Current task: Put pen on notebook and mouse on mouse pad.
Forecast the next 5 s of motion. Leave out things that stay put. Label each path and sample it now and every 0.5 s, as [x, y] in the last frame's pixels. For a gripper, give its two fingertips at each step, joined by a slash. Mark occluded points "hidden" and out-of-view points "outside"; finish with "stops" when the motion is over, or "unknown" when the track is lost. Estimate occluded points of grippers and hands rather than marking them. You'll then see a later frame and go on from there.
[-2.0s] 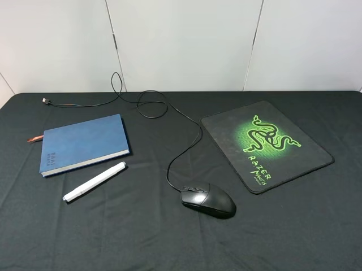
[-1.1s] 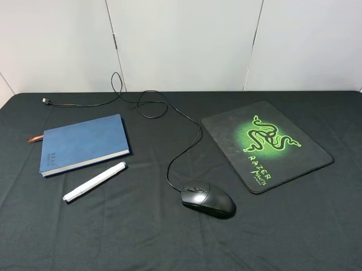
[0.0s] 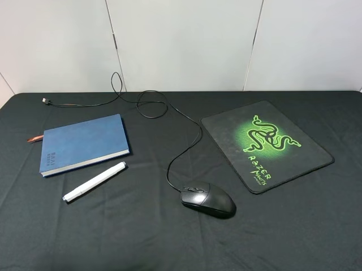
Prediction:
white marker pen: [94, 182] [94, 182] [94, 182] [94, 182] [94, 182] [98, 185] [100, 188] [93, 182] [62, 173] [53, 154] [73, 142]
left gripper: outside [57, 171]/[28, 148] [80, 183]/[53, 159] [102, 194]/[77, 170] [113, 200]/[89, 177] [106, 195]/[94, 183] [104, 192]/[98, 185] [96, 186]/[90, 180] [67, 178]/[61, 170] [58, 159]/[53, 150] [76, 146]/[72, 139]

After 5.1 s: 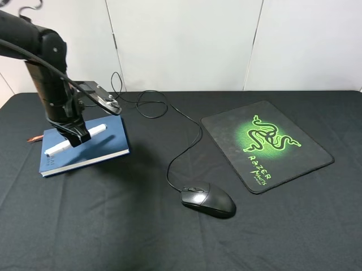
left gripper: [79, 143]/[75, 137] [83, 147]/[79, 141] [85, 145]/[81, 139] [95, 153]/[80, 133] [95, 137]/[75, 116] [60, 111]/[39, 91] [3, 77]/[0, 56] outside outside outside outside

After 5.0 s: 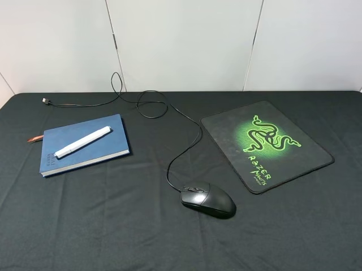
right gripper: outside outside outside outside outside outside outside [227, 227]/[241, 185] [215, 227]/[229, 188] [200, 217]/[214, 182] [201, 221]/[214, 187]

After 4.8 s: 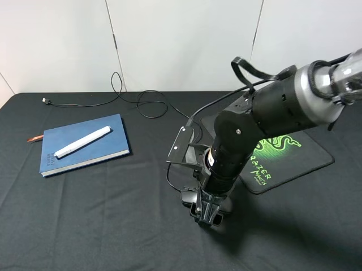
black wired mouse: [208, 200] [208, 200] [208, 201] [205, 176] [228, 131] [266, 116] [267, 142] stops
right gripper: [201, 222]/[214, 186] [201, 221]/[214, 187] [204, 214]/[213, 191] [200, 188]/[208, 167] [217, 137]/[235, 122] [254, 121]/[276, 109] [257, 145]/[277, 136] [256, 147]/[277, 138] [253, 147]/[283, 134] [262, 126]/[296, 113] [297, 149]/[324, 136]

